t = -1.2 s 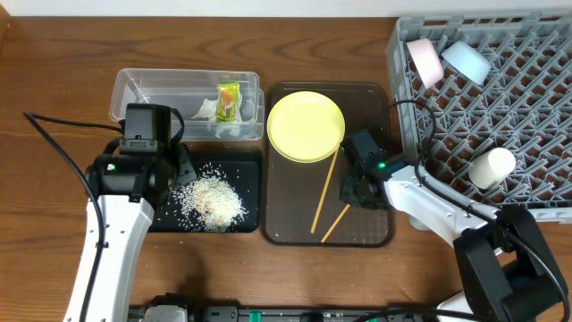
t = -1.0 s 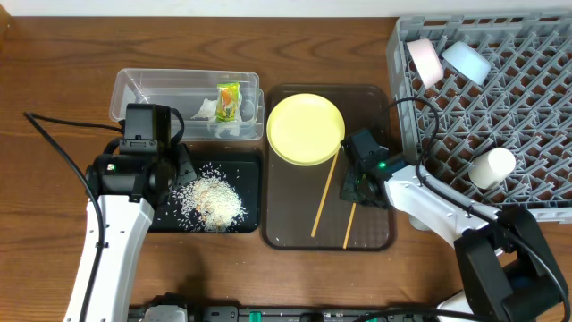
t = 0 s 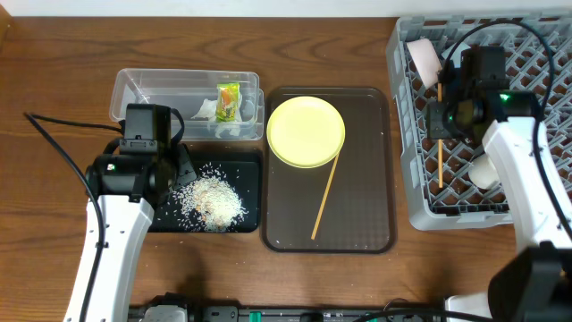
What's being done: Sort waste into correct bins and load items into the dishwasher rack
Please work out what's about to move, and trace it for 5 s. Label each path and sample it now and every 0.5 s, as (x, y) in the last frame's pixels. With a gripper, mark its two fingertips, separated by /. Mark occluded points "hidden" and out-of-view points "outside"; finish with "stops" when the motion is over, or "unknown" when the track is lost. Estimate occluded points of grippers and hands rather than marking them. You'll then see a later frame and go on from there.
wooden chopstick: (440, 135) (423, 148) stops
wooden chopstick: (326, 195) (326, 195) (327, 195) (353, 174) (416, 124) (427, 130) (424, 149) stops
yellow plate: (306, 131) (306, 131) (306, 131) (306, 131) (306, 130) (306, 130) (306, 130) (307, 131) (343, 118) (427, 88) (471, 104)
robot's right gripper: (440, 123)/(440, 123) (403, 121)/(421, 119) (330, 177)/(345, 173) (336, 202)/(336, 202) (413, 121)/(413, 121) (426, 138)/(431, 138) (371, 113)/(387, 112) (341, 144)/(351, 145) (366, 127)/(366, 127) (506, 73)/(506, 73) (517, 107)/(517, 107)

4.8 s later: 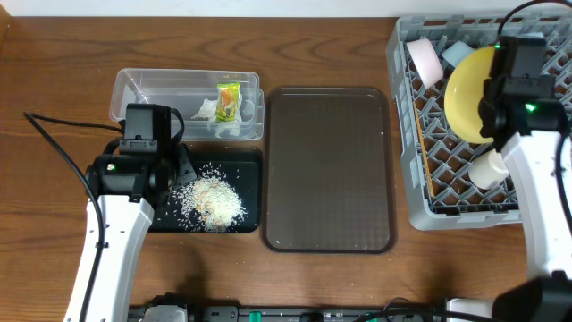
yellow plate: (478, 95) (459, 117) stops
robot's left gripper: (158, 175)/(187, 164) (154, 174)/(191, 160) (167, 165)/(204, 155) (178, 208)/(216, 202) (146, 217)/(192, 208) (144, 218)/(191, 208) (144, 218)/(191, 208) (144, 218)/(191, 208) (144, 218)/(191, 208) (144, 218)/(191, 208) (146, 209)/(192, 202)
robot's right gripper: (529, 91)/(529, 91) (477, 99)/(515, 104) (424, 113)/(454, 113) (406, 173)/(438, 175) (413, 183)/(463, 183) (413, 187)/(463, 187) (429, 180)/(481, 180) (424, 176)/(474, 175) (414, 184)/(461, 182) stops

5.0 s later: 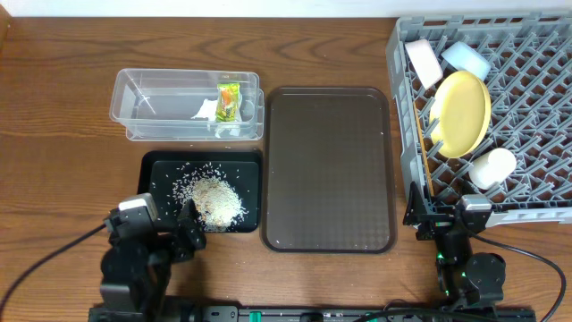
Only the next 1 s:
robot's left gripper: (146, 209)/(192, 202) (157, 184)/(201, 182) (159, 183)/(205, 183)

